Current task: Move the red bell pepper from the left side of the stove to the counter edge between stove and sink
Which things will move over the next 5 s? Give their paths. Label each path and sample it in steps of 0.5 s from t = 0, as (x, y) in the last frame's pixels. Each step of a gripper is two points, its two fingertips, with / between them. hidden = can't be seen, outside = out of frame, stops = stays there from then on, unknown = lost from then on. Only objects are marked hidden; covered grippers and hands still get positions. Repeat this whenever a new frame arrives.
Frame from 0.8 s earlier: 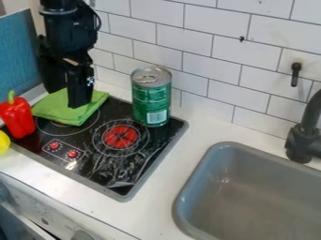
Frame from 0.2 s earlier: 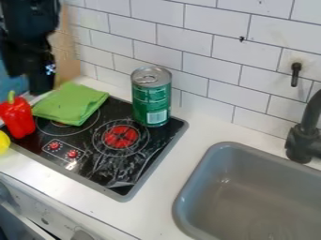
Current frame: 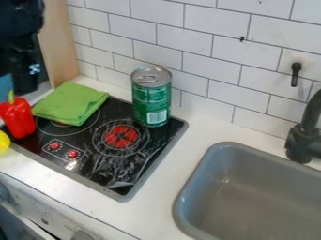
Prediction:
red bell pepper: (17, 117) (17, 117) (17, 117) (17, 117) (17, 117) (23, 116) (53, 110) (84, 105) (110, 119) (135, 138) (160, 157)
black robot gripper: (25, 93)/(2, 75) (21, 90)/(1, 75) (19, 91)/(0, 77) (20, 98)/(1, 85) (20, 105)/(1, 93) (24, 105)/(11, 98) (51, 97)/(41, 92) (77, 90)/(71, 86) (105, 105)/(99, 101) (133, 126)/(127, 121) (160, 147)/(155, 141)

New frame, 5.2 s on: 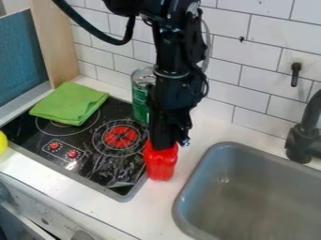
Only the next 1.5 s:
black robot gripper: (163, 149)/(157, 143) (164, 152)/(156, 145) (137, 144)/(119, 129) (66, 115)/(40, 94)

